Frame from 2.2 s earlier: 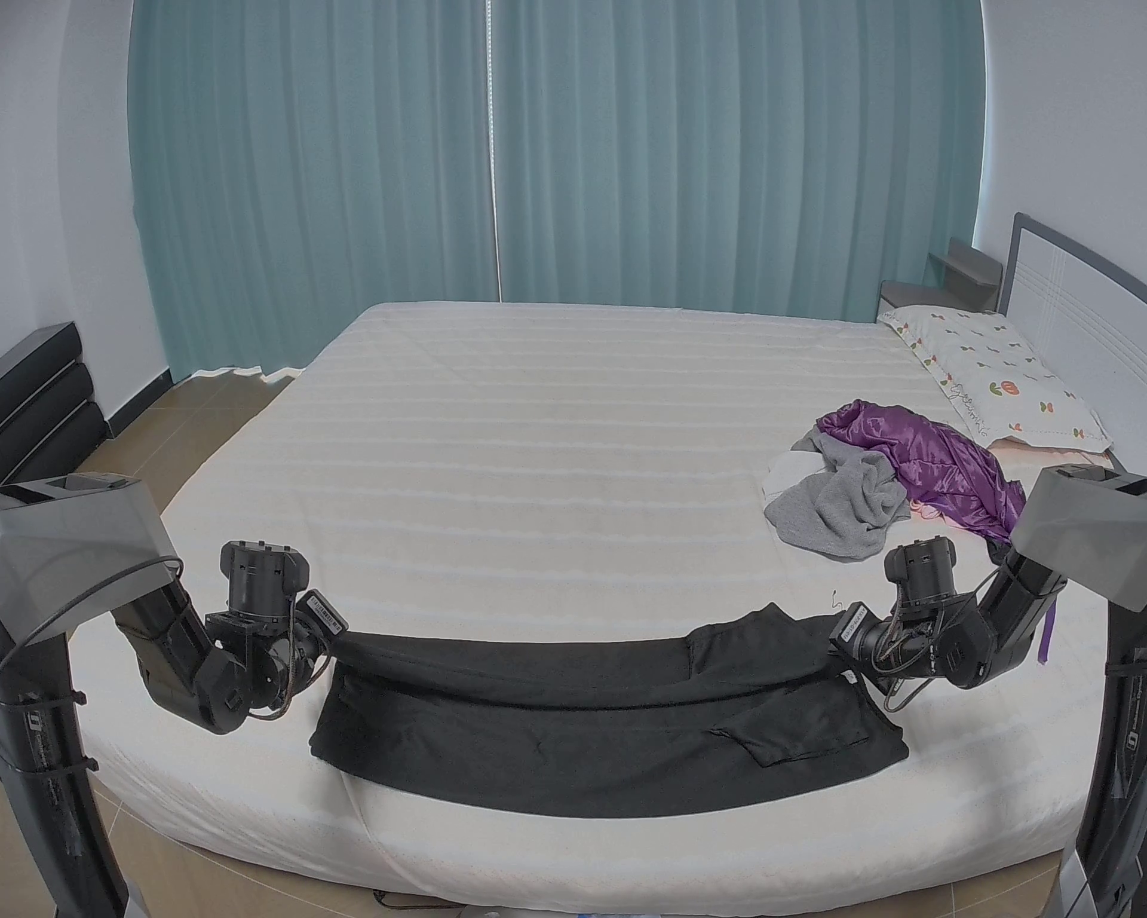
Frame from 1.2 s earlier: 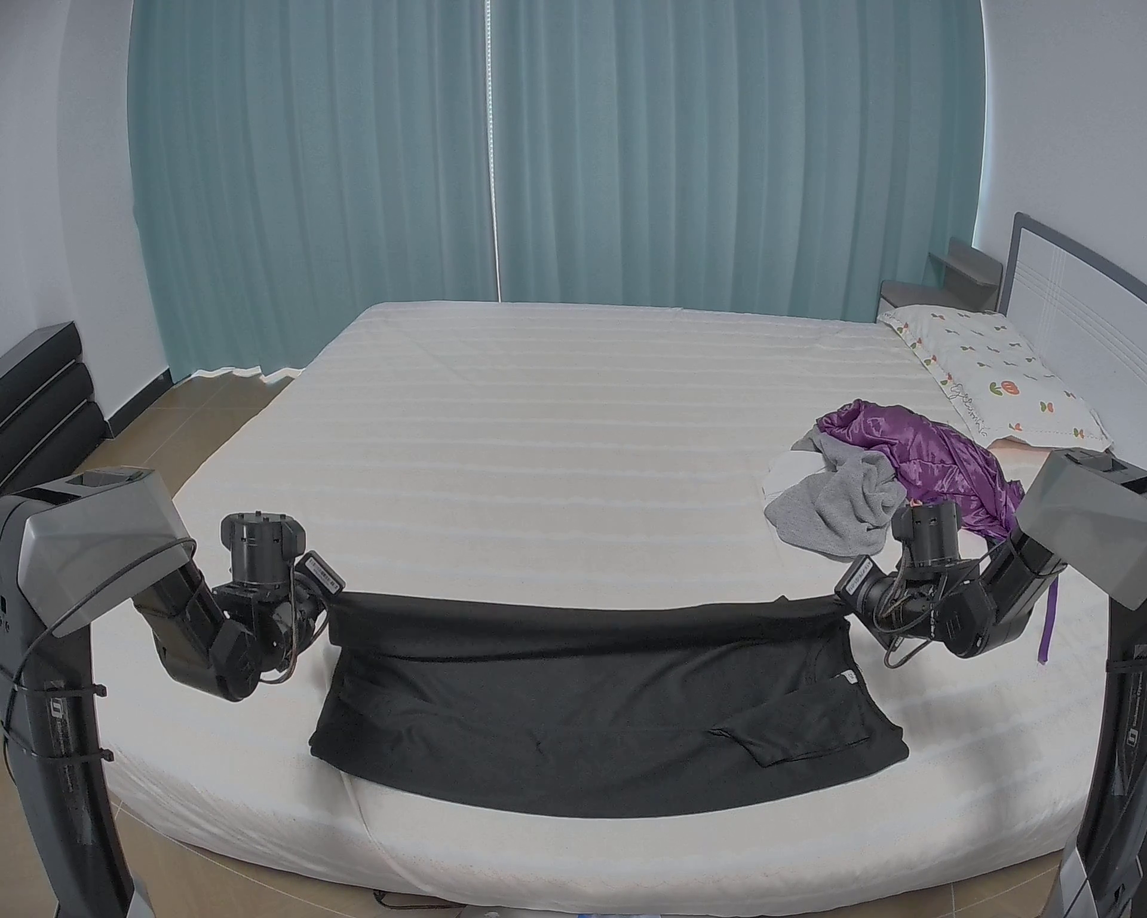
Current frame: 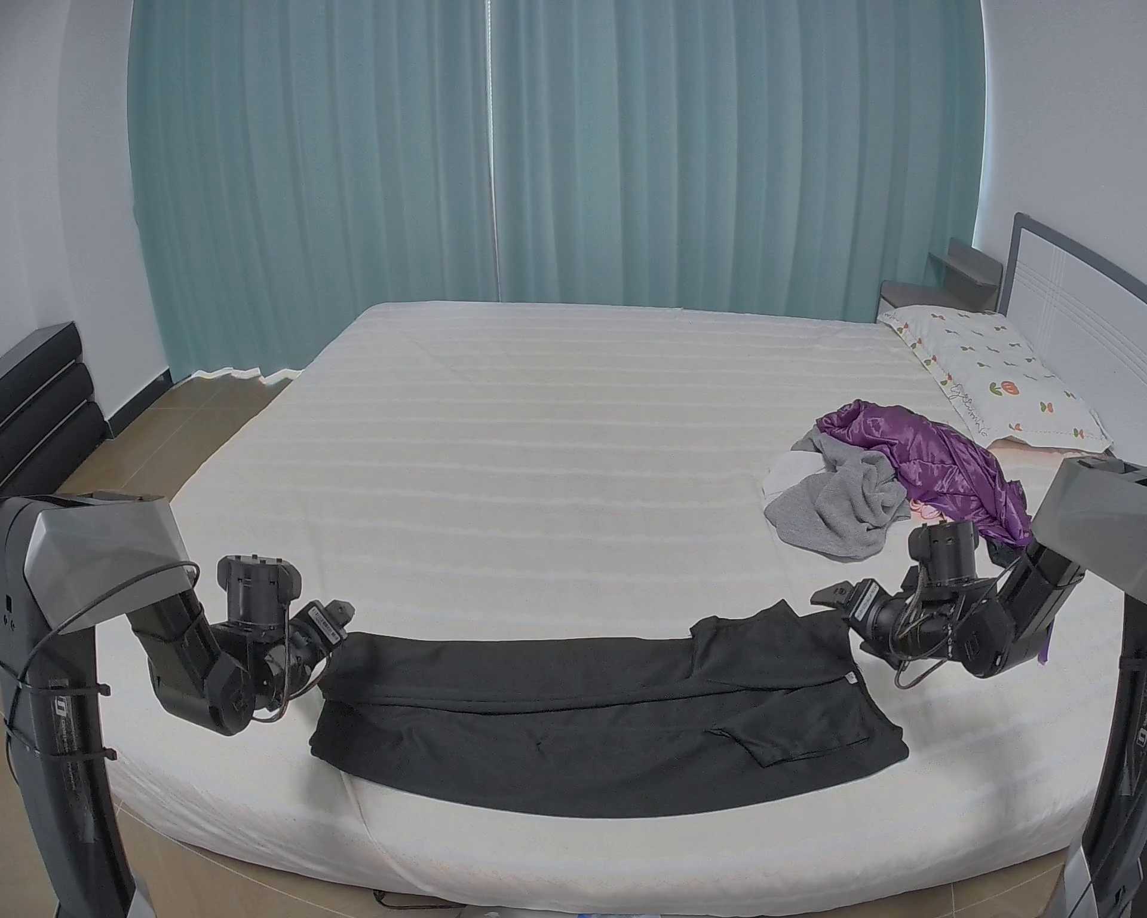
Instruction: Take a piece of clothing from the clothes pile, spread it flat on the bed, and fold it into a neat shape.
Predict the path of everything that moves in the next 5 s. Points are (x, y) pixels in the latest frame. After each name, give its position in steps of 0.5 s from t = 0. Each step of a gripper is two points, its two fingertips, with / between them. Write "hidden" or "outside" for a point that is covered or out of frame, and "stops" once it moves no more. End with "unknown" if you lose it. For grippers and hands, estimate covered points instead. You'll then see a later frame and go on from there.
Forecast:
black shirt: (609, 715) (609, 715) (608, 714) (608, 714) (608, 714) (608, 715) (608, 707) (609, 697) stops
robot's left gripper: (294, 656)/(348, 609) (325, 644)/(381, 607) (339, 620)/(342, 618) (333, 620)/(335, 618) (333, 620)/(336, 618) (322, 629)/(347, 606) (302, 664)/(347, 613) (295, 720)/(343, 667) (303, 725)/(359, 680) (318, 713)/(321, 711) (312, 724)/(315, 721)
robot's right gripper: (817, 602)/(864, 646) (817, 584)/(855, 635) (816, 585)/(854, 635) (821, 586)/(860, 633) (842, 608)/(845, 611) (842, 604)/(855, 617) (844, 599)/(880, 651) (864, 632)/(893, 688) (859, 648)/(887, 705) stops

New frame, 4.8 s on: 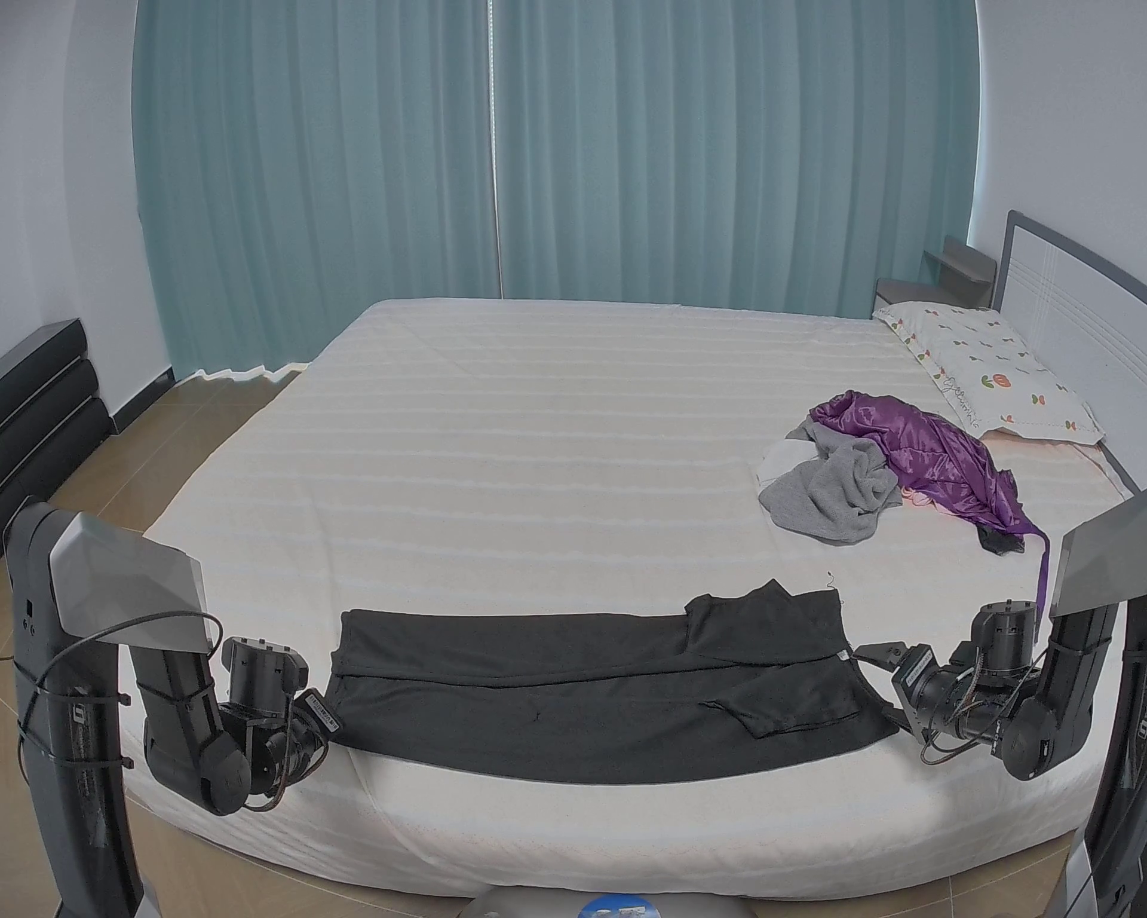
black shirt: (606, 690) (606, 690) (606, 690) (595, 692) (584, 692) (584, 692) (584, 692) (584, 692) (584, 692) (575, 686) (563, 678)
robot's left gripper: (312, 721)/(315, 718) (292, 743)/(337, 704) (289, 729)/(338, 677) (291, 725)/(339, 672) (289, 706)/(332, 646) (308, 680)/(356, 629) (300, 646)/(360, 621) (321, 664)/(377, 650) (342, 657)/(347, 656) (343, 648)/(348, 646) (354, 629)/(359, 627)

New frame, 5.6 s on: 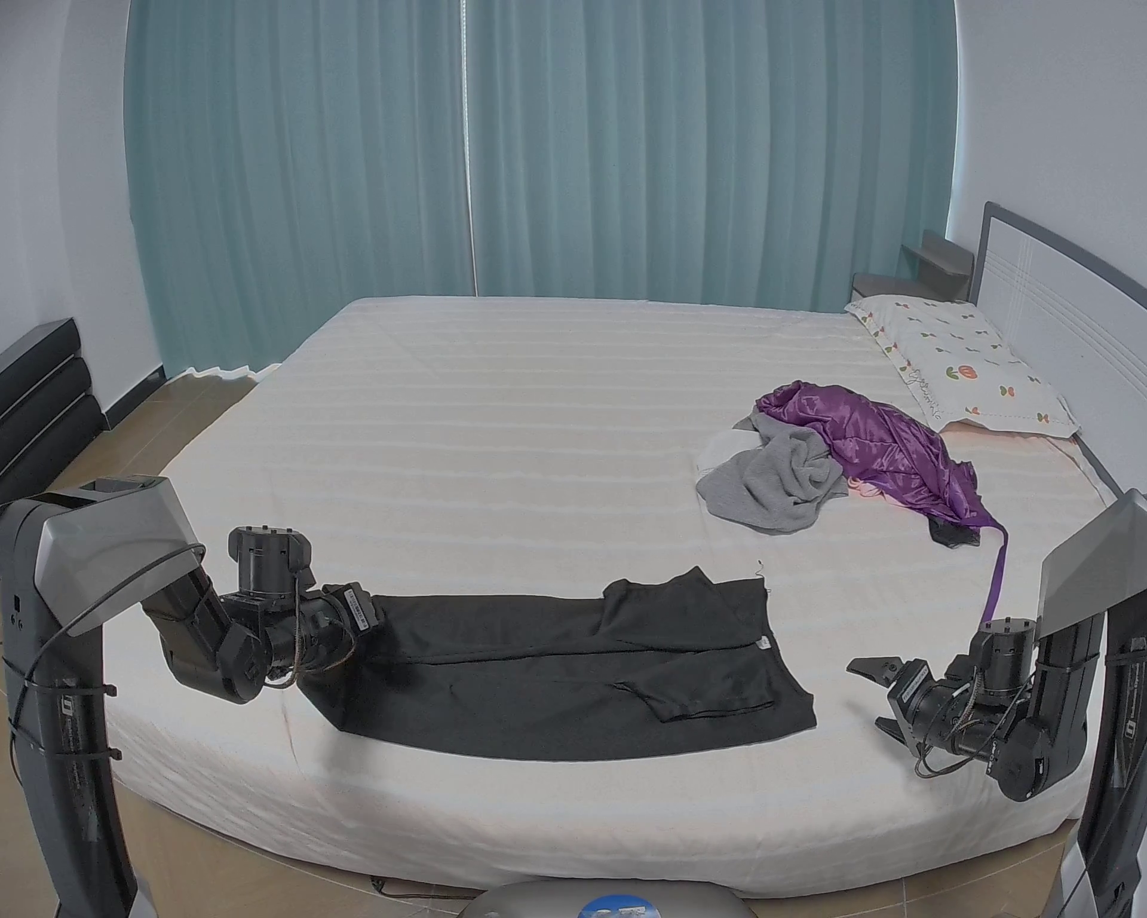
black shirt: (548, 669) (514, 667) (479, 669) (448, 673) (450, 678) (457, 678) (492, 678) (540, 679) (610, 681) (680, 683) (694, 685)
robot's left gripper: (362, 610)/(367, 607) (397, 601)/(403, 598) (470, 594)/(477, 592) (508, 592)/(515, 591) (488, 607)/(567, 581) (447, 624)/(517, 572) (394, 647)/(441, 579) (382, 674)/(425, 606) (372, 684)/(413, 616) stops
robot's right gripper: (854, 666)/(881, 720) (855, 665)/(882, 719) (855, 666)/(882, 720) (854, 667)/(881, 720) (854, 668)/(881, 722) (854, 670)/(881, 724) (854, 669)/(881, 723) (822, 661)/(854, 711) (738, 667)/(793, 704) (716, 643)/(792, 649) (748, 663)/(780, 661)

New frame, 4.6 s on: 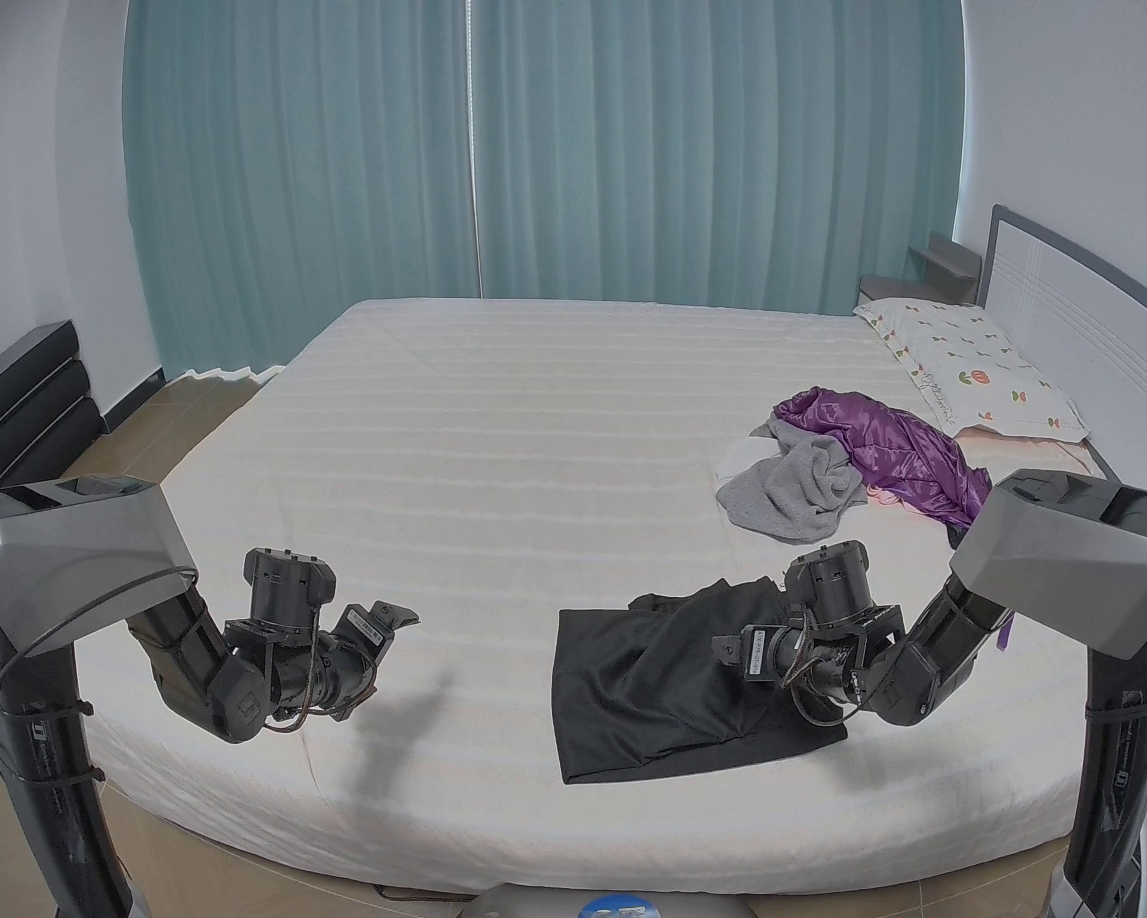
robot's left gripper: (371, 683)/(411, 616) (371, 684)/(411, 617) (371, 684)/(411, 617) (371, 684)/(411, 618) (371, 685)/(412, 618) (371, 685)/(412, 618) (371, 685)/(412, 619) (383, 655)/(428, 594) (477, 617)/(532, 561) (533, 623)/(594, 577) (568, 615)/(583, 605)
robot's right gripper: (719, 643)/(796, 645) (767, 663)/(776, 662) (829, 687)/(834, 687) (815, 700)/(881, 702) (786, 594)/(847, 620) (749, 569)/(803, 599) (782, 584)/(785, 586) (811, 575)/(813, 577) stops

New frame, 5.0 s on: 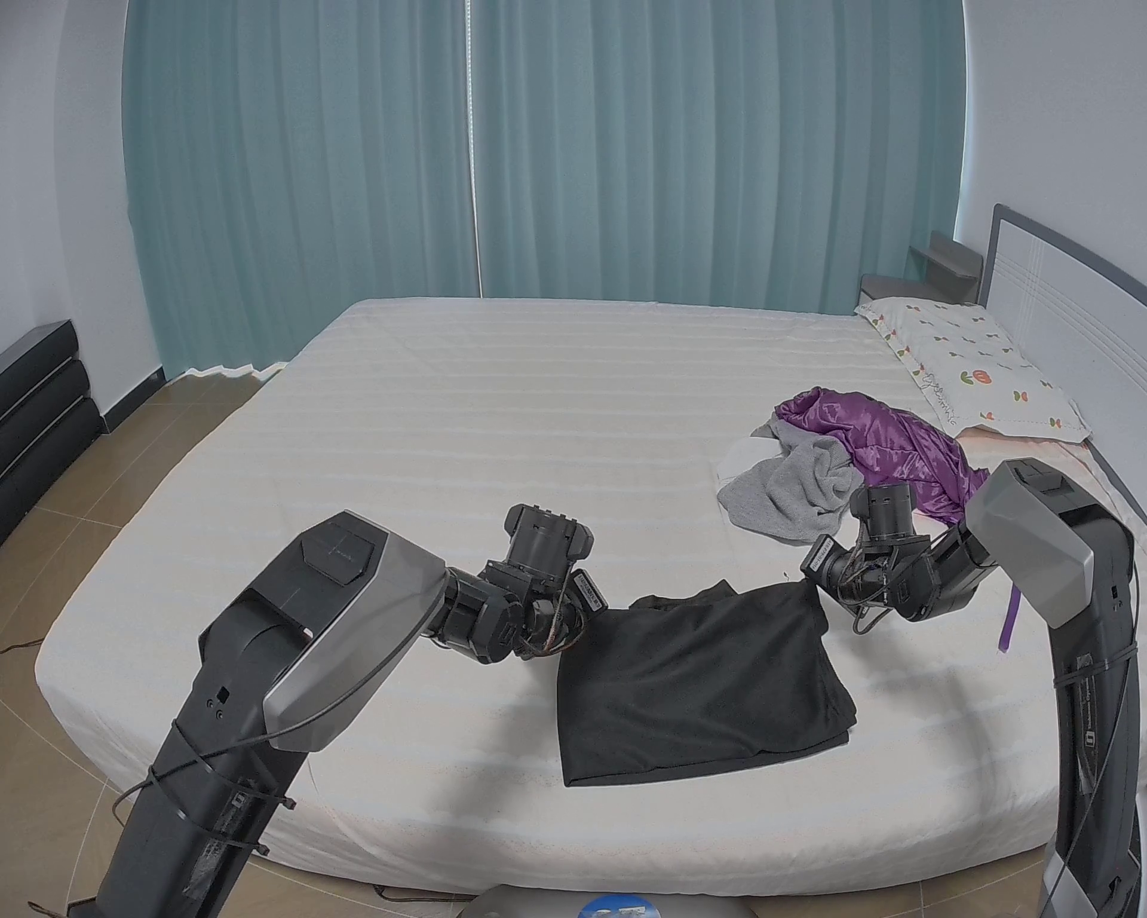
robot's left gripper: (568, 615)/(583, 605) (553, 605)/(557, 603) (541, 615)/(565, 598) (503, 627)/(563, 578) (456, 669)/(509, 607) (429, 664)/(477, 598) (426, 668)/(474, 602) (425, 673)/(473, 607) (423, 680)/(471, 616) stops
robot's right gripper: (810, 574)/(812, 577) (808, 565)/(810, 567) (787, 566)/(816, 590) (790, 597)/(835, 634) (805, 663)/(851, 687) (841, 708)/(844, 709) (852, 717)/(855, 718) (818, 643)/(865, 664) (778, 559)/(824, 594) (793, 579)/(796, 581) (797, 575)/(807, 582)

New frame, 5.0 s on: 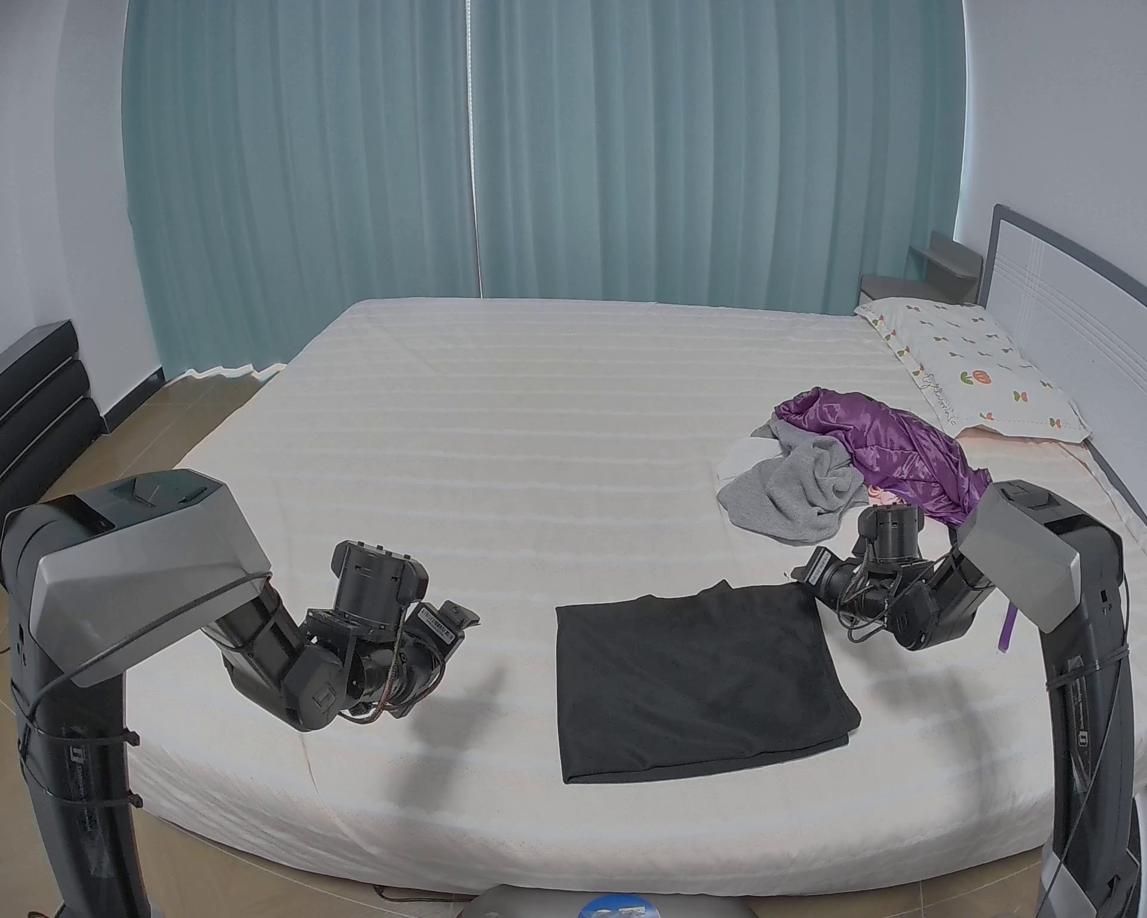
black shirt: (699, 683) (699, 683) (658, 686) (626, 695) (620, 697) (620, 697) (620, 697) (619, 697) (615, 696) (610, 698) (604, 701)
robot's left gripper: (424, 683)/(473, 618) (427, 684)/(476, 619) (439, 688)/(491, 623) (442, 686)/(507, 637) (464, 697)/(537, 665) (468, 702)/(542, 675) (501, 691)/(507, 689) (494, 691)/(499, 689) (491, 690)/(496, 688) (477, 689)/(482, 687) (452, 679)/(457, 677)
robot's right gripper: (797, 575)/(807, 582) (811, 566)/(847, 614) (849, 586)/(872, 644) (844, 600)/(868, 657) (842, 602)/(866, 658) stops

